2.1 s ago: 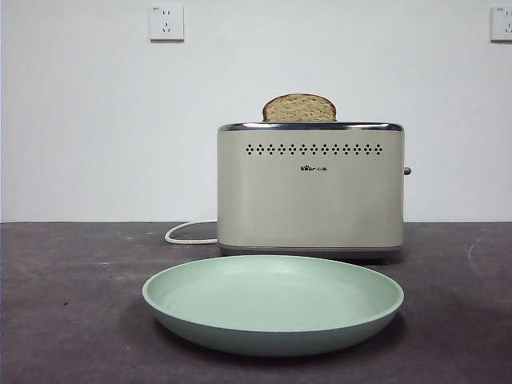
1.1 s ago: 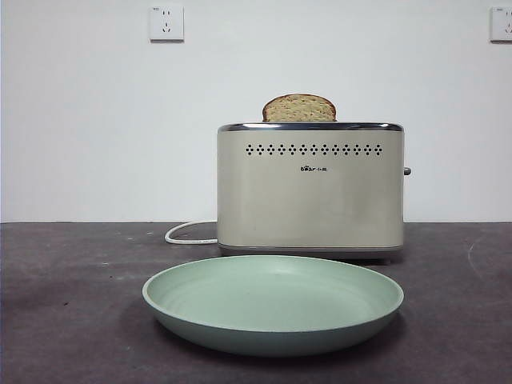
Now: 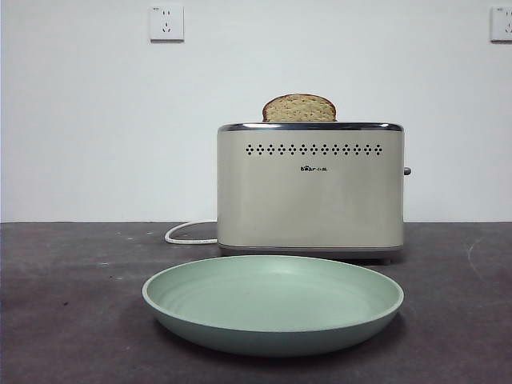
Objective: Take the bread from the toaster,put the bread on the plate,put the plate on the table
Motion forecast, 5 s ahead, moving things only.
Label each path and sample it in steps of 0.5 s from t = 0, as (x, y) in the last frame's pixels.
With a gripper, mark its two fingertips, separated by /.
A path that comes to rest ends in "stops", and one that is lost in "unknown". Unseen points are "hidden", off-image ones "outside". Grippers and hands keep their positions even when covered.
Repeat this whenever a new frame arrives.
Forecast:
slice of bread: (300, 140) (300, 140) (300, 140) (300, 140) (300, 140) (300, 140) (299, 138) (299, 134) (302, 105) (288, 24) (256, 0)
left gripper: outside outside outside (211, 34)/(249, 6) (229, 63)/(268, 42) (257, 105)/(297, 95) (268, 113)/(300, 107) (287, 108)/(289, 105) (290, 77)/(291, 74) outside outside

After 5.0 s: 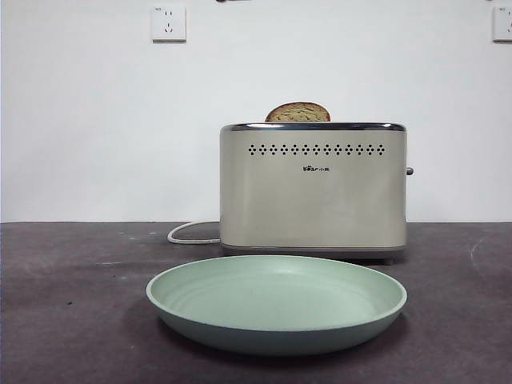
slice of bread: (258, 0) (217, 2) (177, 17) (134, 41) (131, 36) (135, 30) (168, 19) (199, 92) (189, 131) (172, 117) (234, 117)
pale green plate: (273, 304) (273, 304) (273, 304) (273, 304) (270, 304) (259, 275) (241, 177) (188, 131) (184, 151) (185, 136) (244, 126)
left gripper: outside outside outside outside outside outside outside outside (117, 99)/(167, 52) (104, 73)/(140, 0) outside
right gripper: outside (461, 39)/(510, 92) (422, 91)/(490, 146) (358, 193)/(427, 239) (348, 272)/(400, 299) (358, 261)/(368, 264) (345, 177)/(354, 179) (321, 128)/(331, 131) (316, 137)/(327, 139) (320, 136)/(332, 138) (363, 127)/(374, 128)

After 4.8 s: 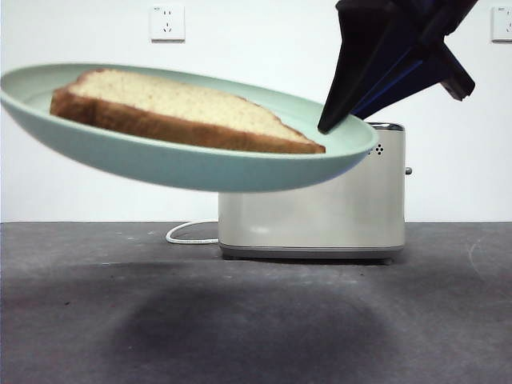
slice of bread: (178, 116) (328, 120) (346, 225) (364, 290) (376, 291) stops
pale green plate: (187, 126) (339, 126) (355, 231) (372, 295) (384, 298) stops
right gripper: (322, 131)/(334, 134) (431, 121)/(440, 121) (442, 218)/(451, 219) (455, 280)/(463, 282) (462, 287)/(483, 292) (442, 217)/(497, 241) (421, 121)/(496, 166) outside outside outside outside

